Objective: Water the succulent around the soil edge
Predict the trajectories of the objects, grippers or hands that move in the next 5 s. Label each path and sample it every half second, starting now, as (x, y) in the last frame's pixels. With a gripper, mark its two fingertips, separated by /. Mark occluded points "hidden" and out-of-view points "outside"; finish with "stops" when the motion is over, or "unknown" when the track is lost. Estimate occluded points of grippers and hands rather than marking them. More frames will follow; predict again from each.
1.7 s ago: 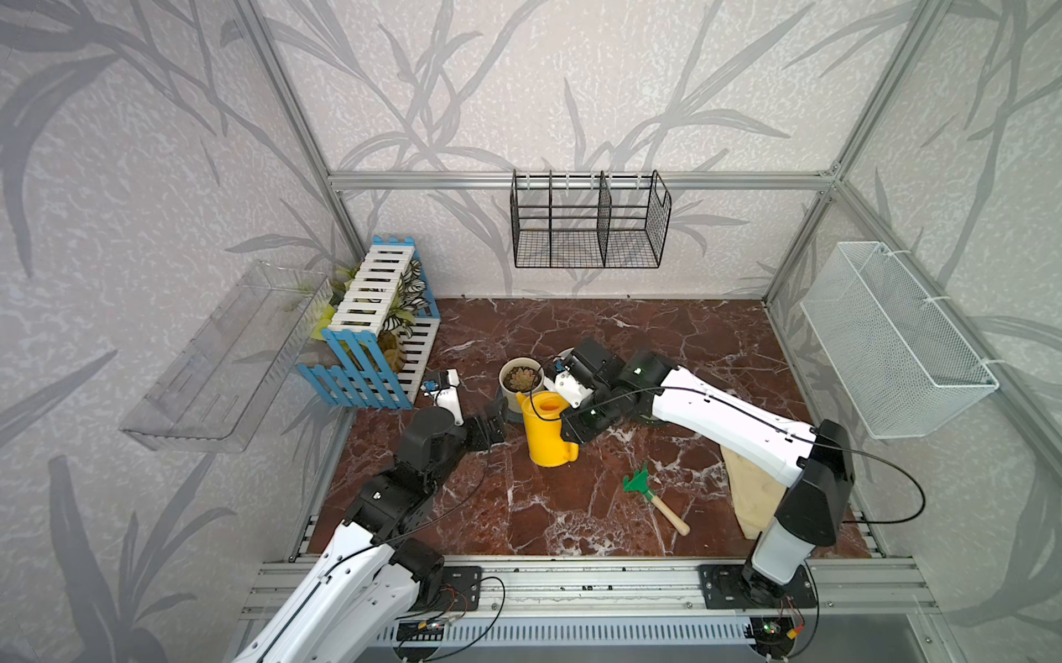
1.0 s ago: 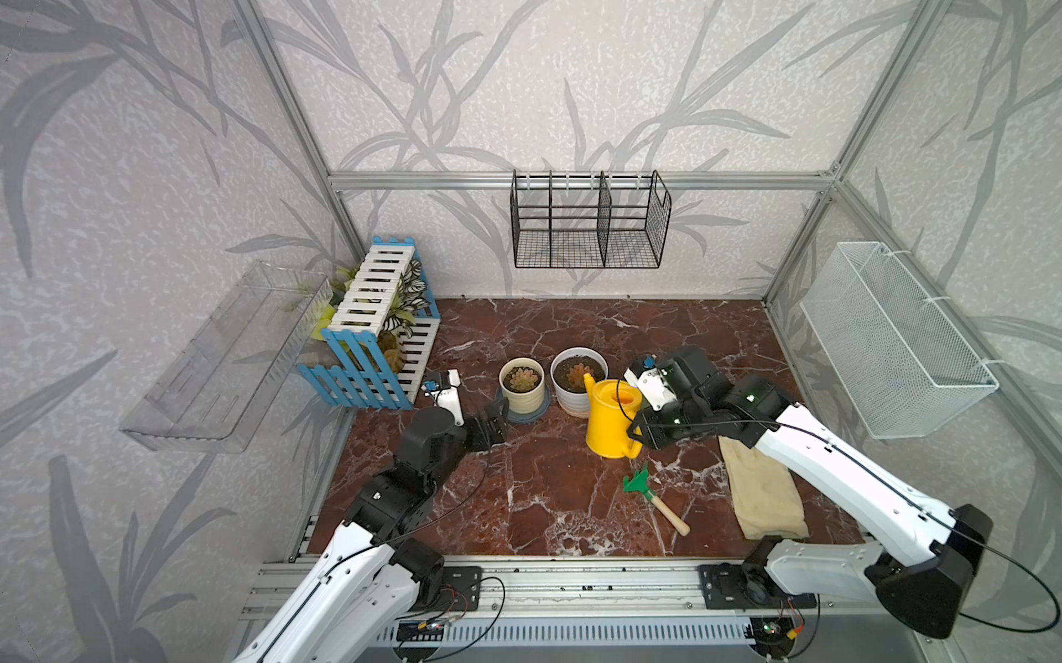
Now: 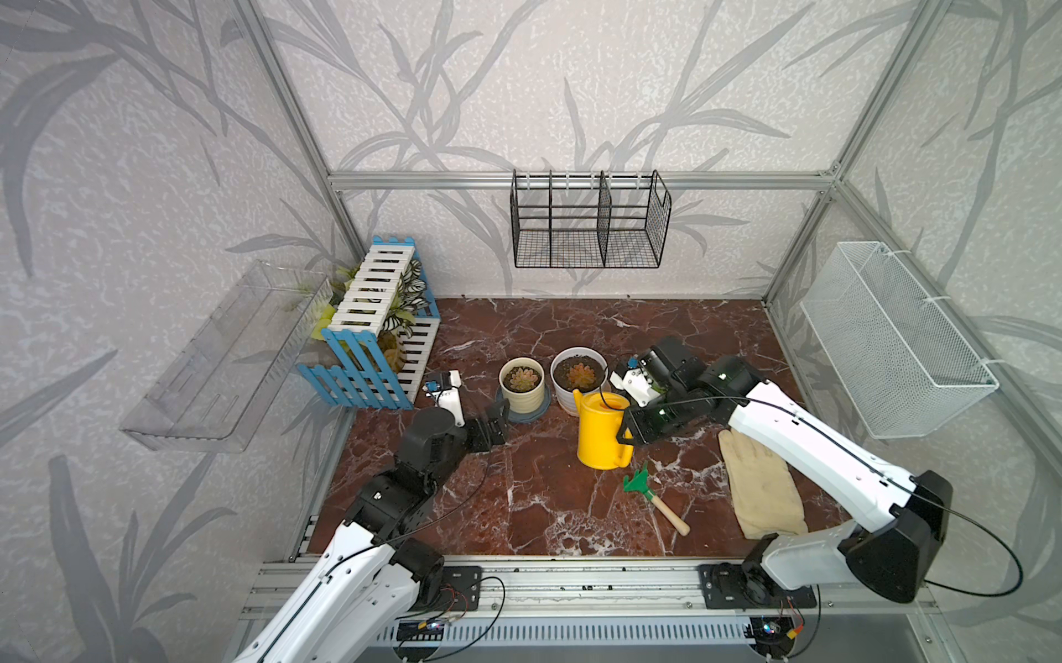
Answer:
yellow watering can: (602, 428) (616, 422) (615, 425) (605, 429) (620, 418) (611, 426) (622, 427) (660, 434) (677, 441) (675, 444) (667, 440)
robot's right gripper: (616, 439)/(621, 437) (626, 433)/(631, 431) (628, 433)/(634, 432) (616, 441)/(622, 439) (630, 429)/(635, 427) (624, 439)/(629, 437) (627, 436)/(633, 434) (670, 450)/(676, 449) (686, 454)/(692, 454) (685, 456)/(692, 457) (676, 454)/(681, 454)

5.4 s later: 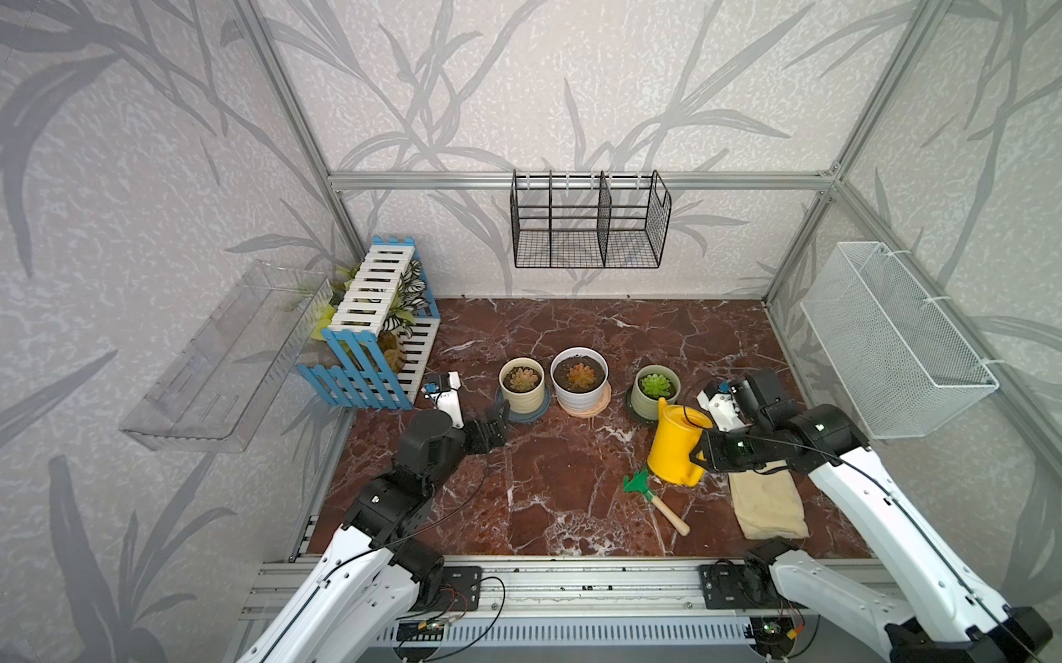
yellow watering can: (679, 443) (676, 440) (661, 438) (672, 439) (653, 439) (637, 435) (621, 431) (615, 424) (618, 424) (612, 432) (621, 426)
robot's right gripper: (688, 456)/(694, 456) (686, 455)/(692, 455) (671, 452)/(677, 452) (684, 454)/(691, 454) (663, 455)/(668, 454) (639, 437)/(645, 436) (621, 441)/(627, 439) (625, 436)/(631, 434) (633, 434)/(639, 432) (623, 443)/(629, 441) (631, 439)/(637, 437)

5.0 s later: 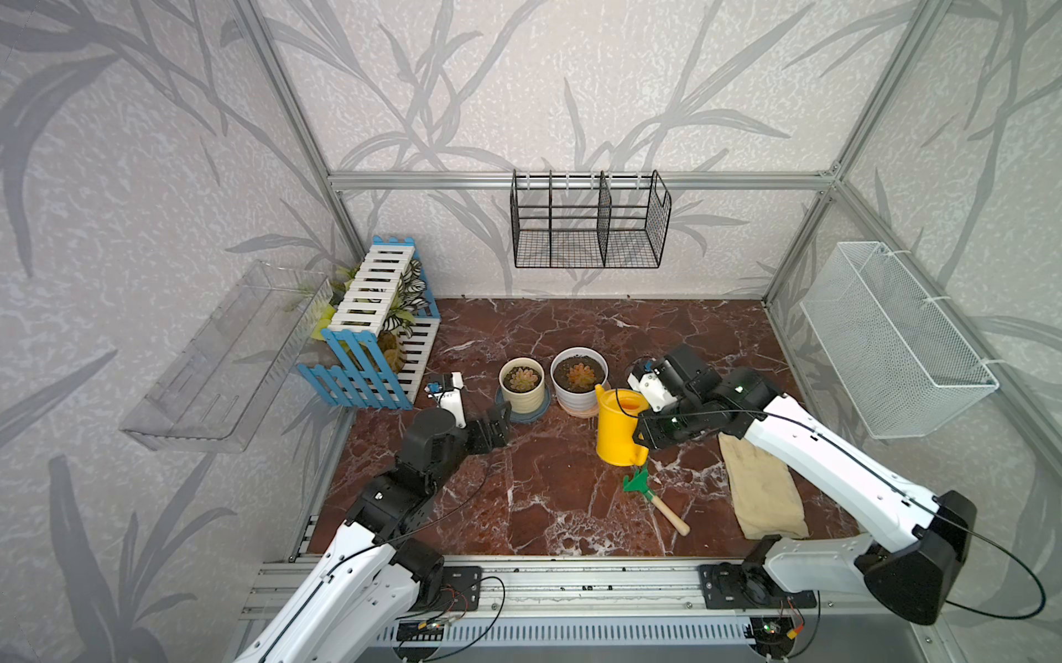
yellow watering can: (621, 426) (586, 438) (563, 428) (549, 428) (551, 424) (557, 416) (545, 425) (553, 439) (573, 461) (579, 467) (579, 467)
robot's left gripper: (466, 410)/(508, 405) (466, 410)/(508, 405) (466, 409)/(508, 405) (465, 409)/(508, 405) (465, 409)/(508, 404) (465, 409)/(508, 404) (465, 409)/(507, 404) (464, 409)/(506, 404) (466, 408)/(508, 403) (460, 400)/(502, 392) (403, 375)/(447, 357)
robot's right gripper: (631, 439)/(637, 437) (602, 449)/(606, 446) (575, 438)/(580, 434) (562, 434)/(567, 432) (559, 432)/(564, 430) (568, 424)/(574, 422) (554, 437)/(559, 434) (571, 455)/(576, 451) (592, 485)/(596, 481) (593, 482)/(623, 455) (632, 410)/(674, 404)

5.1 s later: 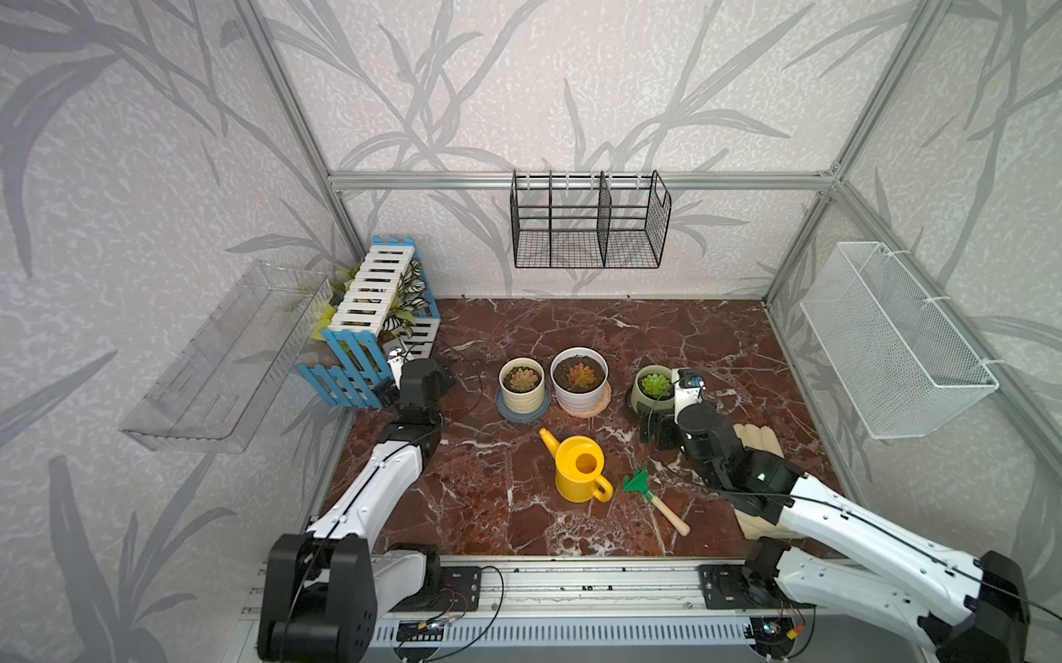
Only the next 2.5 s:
robot's left gripper: (391, 379)/(434, 360) (399, 397)/(441, 383) (416, 389)/(459, 383) stops
robot's right gripper: (637, 404)/(680, 400) (669, 369)/(712, 375) (708, 353)/(753, 362) (702, 382)/(743, 387) stops

